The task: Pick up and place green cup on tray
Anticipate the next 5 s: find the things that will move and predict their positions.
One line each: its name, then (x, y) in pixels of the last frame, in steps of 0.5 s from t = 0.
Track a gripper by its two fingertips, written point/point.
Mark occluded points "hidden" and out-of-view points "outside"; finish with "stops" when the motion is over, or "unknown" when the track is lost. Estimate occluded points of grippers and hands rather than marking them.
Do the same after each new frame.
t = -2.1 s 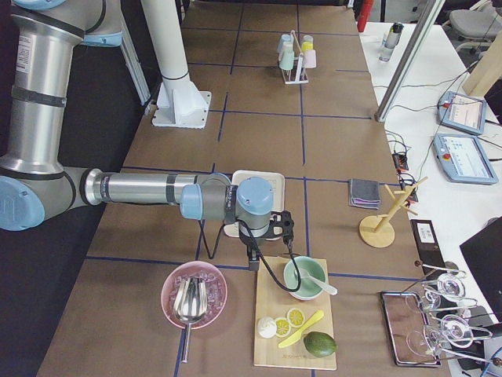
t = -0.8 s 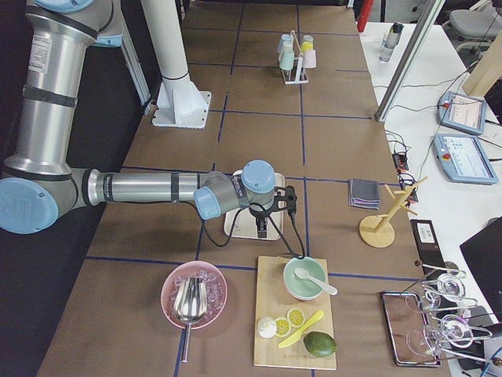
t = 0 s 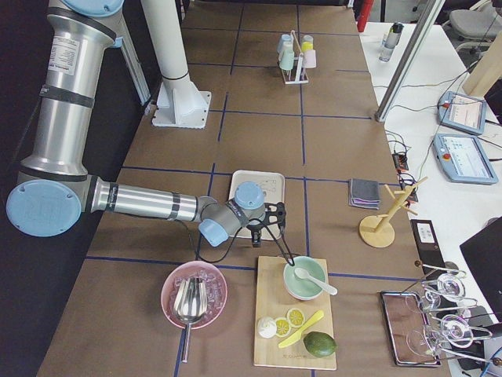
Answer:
cream rectangular tray: (255, 204) (254, 204) (252, 203) (251, 203) (255, 196) (264, 183) (286, 152) (281, 127) (274, 113) (267, 114) (267, 114)
robot's right gripper: (258, 223)/(258, 243) (252, 228)/(253, 245) (251, 233)/(251, 243) (251, 237)/(251, 238) (253, 230)/(253, 231) (263, 214)/(263, 215) (283, 178)/(283, 179) (287, 141)/(287, 142) (271, 133)/(271, 134) (266, 133)/(266, 135) (272, 128)/(271, 140)

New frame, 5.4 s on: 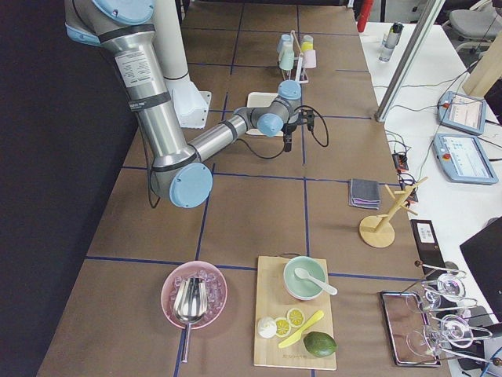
robot's left gripper: outside/(288, 1) outside/(289, 0) outside/(289, 0) outside outside outside (322, 6)/(308, 14) (308, 28)/(292, 36) (303, 36)/(287, 41) (297, 40)/(283, 42) (293, 44)/(279, 44)
robot's right gripper: (286, 135)/(287, 152) (299, 176)/(306, 194) (294, 218)/(305, 242) (264, 245)/(267, 273) (262, 240)/(263, 269) (263, 238)/(264, 266) (264, 235)/(265, 264) (263, 236)/(264, 264) (262, 237)/(263, 265) (259, 238)/(260, 267) (257, 239)/(257, 268)

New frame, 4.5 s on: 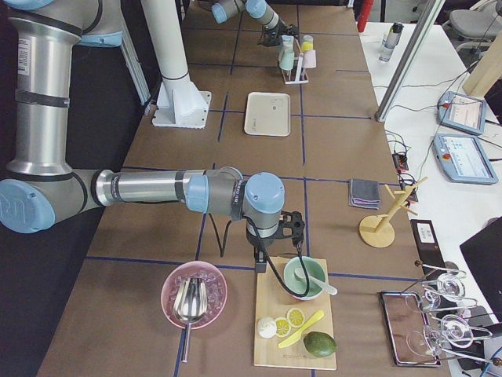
robot's left gripper: (297, 40)/(283, 42) (293, 44)/(279, 44) (295, 46)/(282, 44) (295, 49)/(282, 45) (294, 54)/(281, 49) (294, 59)/(281, 55) (296, 64)/(283, 59) (295, 65)/(283, 60) stops
robot's right gripper: (259, 238)/(260, 267) (257, 239)/(257, 268) (255, 241)/(255, 269) (254, 242)/(254, 271) stops

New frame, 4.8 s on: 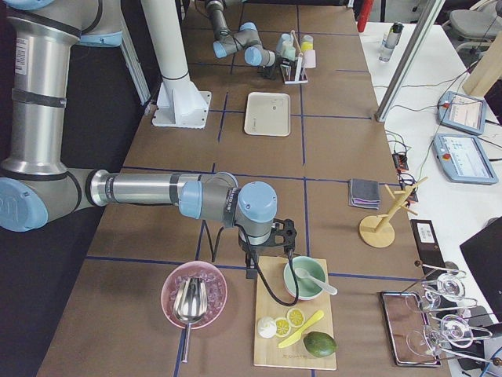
light green cup: (289, 54) (291, 50) (290, 46) (289, 42) (287, 38) (287, 41) (286, 47) (287, 58) (287, 71) (285, 83) (281, 93)
robot's left gripper: (295, 65)/(286, 62) (296, 61)/(288, 59) (297, 56)/(288, 54) (297, 46)/(288, 45) (297, 34)/(287, 37) (295, 39)/(284, 47) (294, 46)/(284, 56) (296, 55)/(287, 63) (296, 72)/(288, 78) (293, 88)/(285, 93) (288, 97)/(279, 101)

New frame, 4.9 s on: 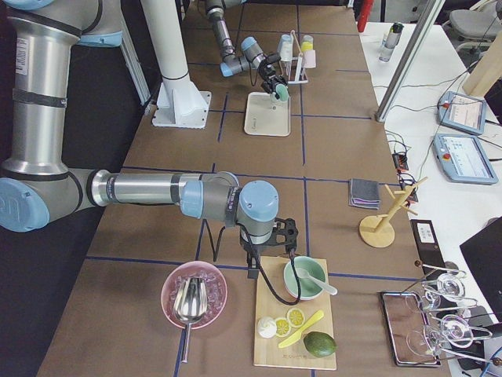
light green cup: (281, 93) (279, 94) (278, 95) (277, 96) (277, 98) (277, 99) (274, 101) stops
robot's left gripper: (288, 96)/(280, 100) (285, 99)/(276, 103) (285, 99)/(275, 103) (285, 99)/(275, 103) (285, 98)/(274, 103) (285, 98)/(274, 103) (283, 100)/(272, 105) (282, 100)/(269, 105) (289, 88)/(275, 93) (297, 72)/(283, 78) (297, 59)/(285, 68)

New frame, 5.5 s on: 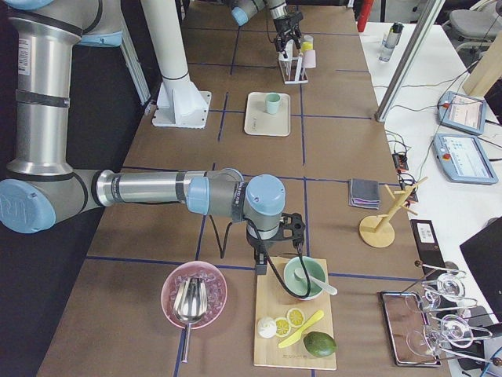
robot's left gripper: (299, 51)/(287, 60) (318, 24)/(303, 35) outside/(311, 7) outside outside (279, 2)/(278, 8) (274, 3)/(274, 9) (274, 3)/(274, 8) outside/(278, 1) outside outside
robot's right gripper: (259, 240)/(260, 269) (259, 240)/(260, 269) (258, 241)/(259, 269) (255, 246)/(255, 275) (241, 259)/(241, 288) (237, 260)/(236, 289) (231, 267)/(230, 297) (235, 267)/(232, 297) (241, 263)/(239, 292) (247, 256)/(246, 285) (247, 255)/(246, 283)

